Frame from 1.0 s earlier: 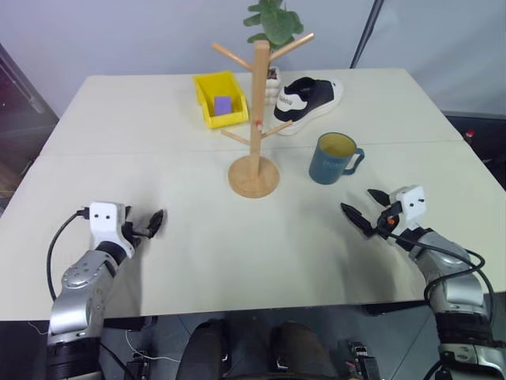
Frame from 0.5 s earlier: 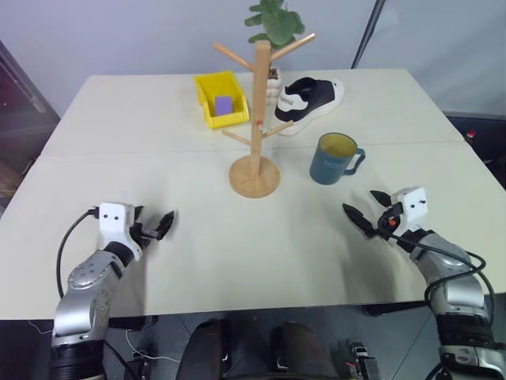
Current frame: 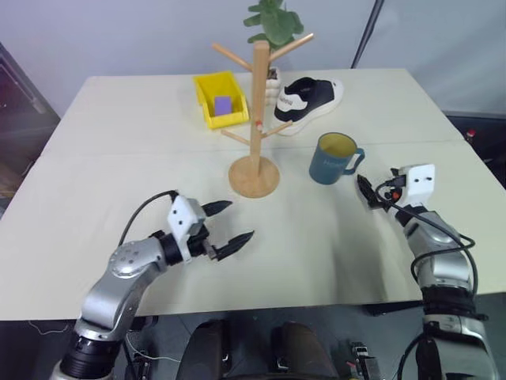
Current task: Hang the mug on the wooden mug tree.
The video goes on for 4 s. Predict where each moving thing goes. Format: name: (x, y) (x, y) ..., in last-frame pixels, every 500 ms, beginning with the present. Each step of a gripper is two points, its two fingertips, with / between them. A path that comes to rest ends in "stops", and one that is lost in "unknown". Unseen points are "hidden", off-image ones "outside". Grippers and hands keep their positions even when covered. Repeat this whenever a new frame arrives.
blue mug with yellow interior: (334, 158) (334, 158) (334, 158) (330, 176) (287, 170) (248, 154) (248, 149) (261, 151) (262, 151)
left gripper: (232, 202)/(255, 230) (244, 196)/(266, 228) (243, 196)/(265, 226) (233, 192)/(257, 221) (211, 184)/(235, 209) (200, 178)/(224, 203) (197, 167)/(223, 192) (191, 156)/(218, 179) (176, 159)/(205, 175)
right gripper: (357, 174)/(391, 168) (351, 169)/(383, 164) (349, 165)/(364, 162) (345, 170)/(353, 164) (305, 162)/(312, 152) (264, 152)/(275, 138) (259, 147)/(278, 127) (266, 148)/(295, 121) (281, 161)/(308, 128)

